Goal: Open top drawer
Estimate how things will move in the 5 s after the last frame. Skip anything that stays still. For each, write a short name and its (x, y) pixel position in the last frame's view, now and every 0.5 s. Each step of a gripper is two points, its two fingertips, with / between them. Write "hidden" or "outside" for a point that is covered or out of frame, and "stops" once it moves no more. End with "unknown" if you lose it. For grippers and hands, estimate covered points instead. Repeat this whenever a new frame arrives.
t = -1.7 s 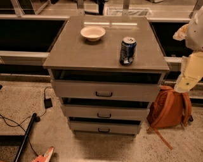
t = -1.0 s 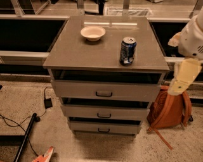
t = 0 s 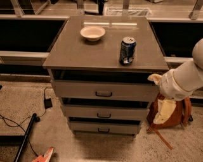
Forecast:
grey top drawer: (106, 87) (106, 87) (106, 87) (106, 87) (106, 87) (106, 87) (106, 87) (106, 87) (106, 88) (105, 90) (105, 91)
robot gripper with yellow fingers: (148, 78)/(155, 122) (146, 79)/(154, 123) (142, 80)/(150, 122) (137, 81)/(146, 119) (137, 80)/(144, 117) (138, 80)/(143, 113) (138, 81)/(141, 108) (137, 83)/(139, 105) (138, 86)/(140, 108) (140, 91)/(143, 114) (141, 95)/(145, 120)

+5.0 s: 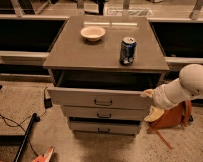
grey top drawer: (105, 91) (105, 91) (105, 91) (105, 91) (105, 91) (105, 91) (105, 92) (105, 94) (105, 96) (105, 97) (105, 99)
robot gripper with yellow fingers: (141, 95)/(145, 120) (139, 94)/(143, 119) (137, 92)/(142, 117) (135, 90)/(140, 115) (136, 87)/(138, 111) (135, 89)/(136, 105) (135, 92)/(136, 103) (136, 96)/(137, 105) (138, 101)/(139, 108) (138, 103)/(139, 110) (139, 106)/(140, 113)

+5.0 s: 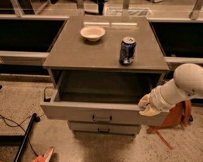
grey top drawer: (105, 99) (105, 99) (105, 99) (105, 99) (105, 99) (105, 99) (105, 99) (105, 99) (105, 99) (105, 101) (104, 104)
robot gripper with yellow fingers: (139, 106)/(140, 113) (138, 98)/(145, 123) (138, 89)/(147, 124) (136, 83)/(146, 118) (134, 87)/(142, 111) (133, 91)/(138, 106) (133, 94)/(135, 103) (131, 98)/(133, 102) (131, 103)/(132, 104) (129, 108)/(131, 109) (129, 115)/(131, 116)

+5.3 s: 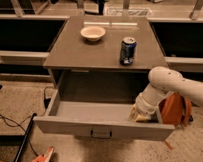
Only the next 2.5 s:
grey top drawer: (104, 106) (104, 111) (103, 115) stops
robot gripper with yellow fingers: (129, 119)/(131, 121) (131, 127)/(133, 129) (133, 134)/(135, 136) (136, 128)/(137, 130) (138, 121)/(140, 123) (140, 116)/(141, 118)

